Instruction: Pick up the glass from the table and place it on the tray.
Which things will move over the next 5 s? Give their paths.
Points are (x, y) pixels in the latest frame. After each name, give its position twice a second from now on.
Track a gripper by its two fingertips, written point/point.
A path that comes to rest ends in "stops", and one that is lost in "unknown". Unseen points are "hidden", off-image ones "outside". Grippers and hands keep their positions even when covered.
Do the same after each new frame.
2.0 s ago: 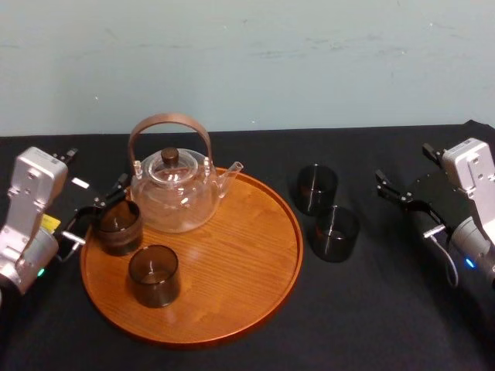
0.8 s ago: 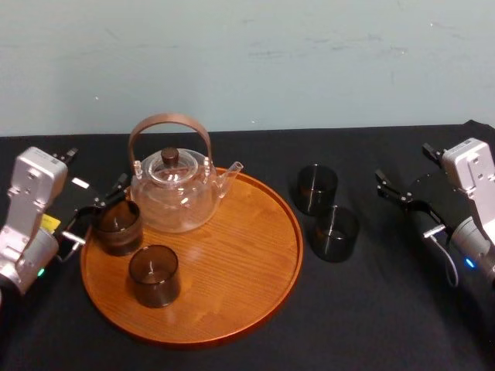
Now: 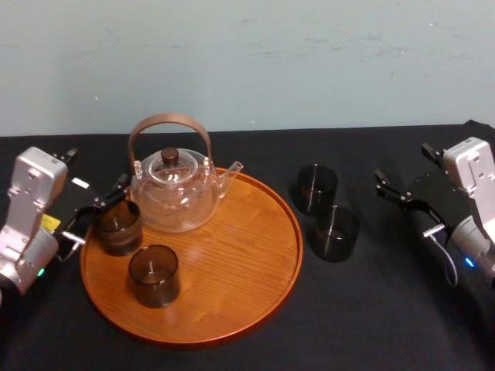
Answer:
smoky glass cup: (336, 234) (336, 234) (336, 234) (336, 234) (336, 234) (336, 233) (335, 233) (335, 233) (335, 233) (335, 232) (315, 238)
robot's right gripper: (380, 169)/(423, 147) (355, 192)/(398, 167) (332, 238)/(373, 211) (348, 243)/(389, 221) (338, 234)/(377, 214) (321, 238)/(357, 217) (313, 234)/(348, 213) (312, 231)/(347, 211) (313, 230)/(345, 212) (313, 230)/(345, 212) (293, 227)/(324, 203)

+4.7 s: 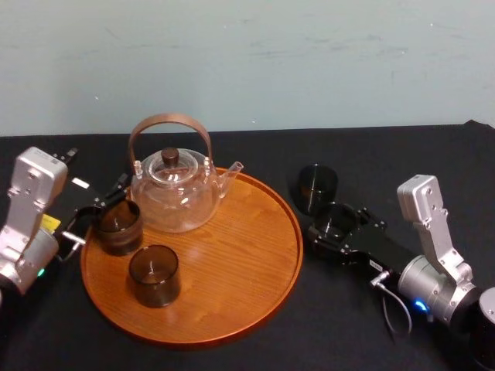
smoky glass cup: (336, 230) (301, 243) (267, 255) (232, 267) (231, 270) stops
robot's right gripper: (311, 226)/(342, 207) (273, 234)/(304, 208) (226, 259)/(255, 229) (209, 271)/(237, 241) (207, 276)/(235, 246) (208, 278)/(237, 247) (209, 266)/(241, 231) (229, 253)/(262, 219) (297, 231)/(334, 204) (335, 214)/(374, 195) (329, 199)/(366, 184)

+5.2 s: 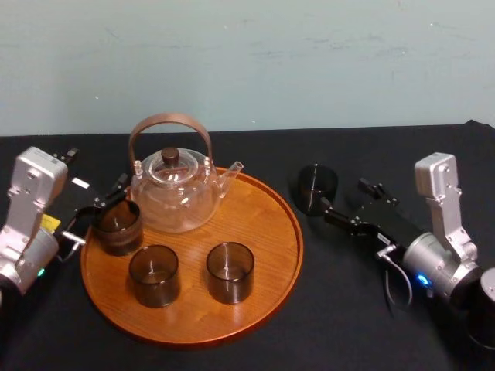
smoky glass cup: (316, 190) (316, 190) (316, 190) (317, 190) (317, 189) (319, 185) (301, 186) (288, 189) (283, 192) (283, 191) (278, 190)
robot's right gripper: (322, 198)/(358, 182) (310, 194)/(344, 177) (302, 185)/(336, 167) (297, 183)/(330, 166) (299, 182)/(329, 167) (300, 178)/(330, 162) (281, 181)/(311, 160) (267, 186)/(296, 163) (263, 190)/(291, 166) (265, 188)/(294, 164) (258, 187)/(287, 162)

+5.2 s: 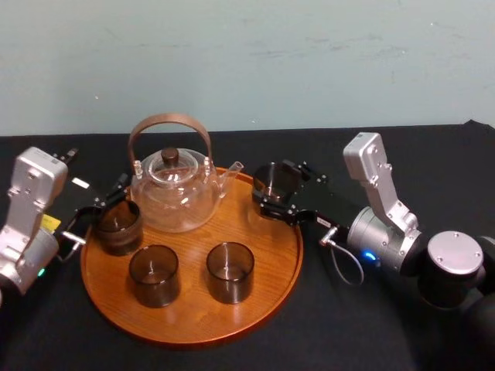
smoky glass cup: (274, 191) (267, 197) (259, 204) (254, 209) (256, 213) stops
robot's right gripper: (254, 190)/(282, 165) (242, 197)/(270, 172) (235, 205)/(262, 179) (235, 209)/(262, 183) (236, 212)/(263, 186) (237, 211)/(264, 186) (236, 213)/(265, 185) (239, 201)/(270, 173) (256, 176)/(289, 147) (277, 169)/(311, 141) (299, 169)/(334, 144)

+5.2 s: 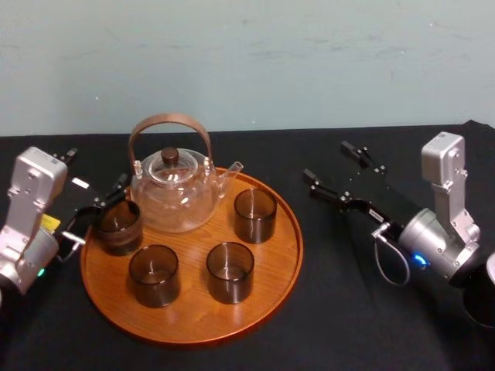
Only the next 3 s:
robot's right gripper: (308, 169)/(344, 146) (325, 176)/(361, 154) (338, 181)/(375, 160) (356, 177)/(394, 159) (365, 181)/(404, 164) stops

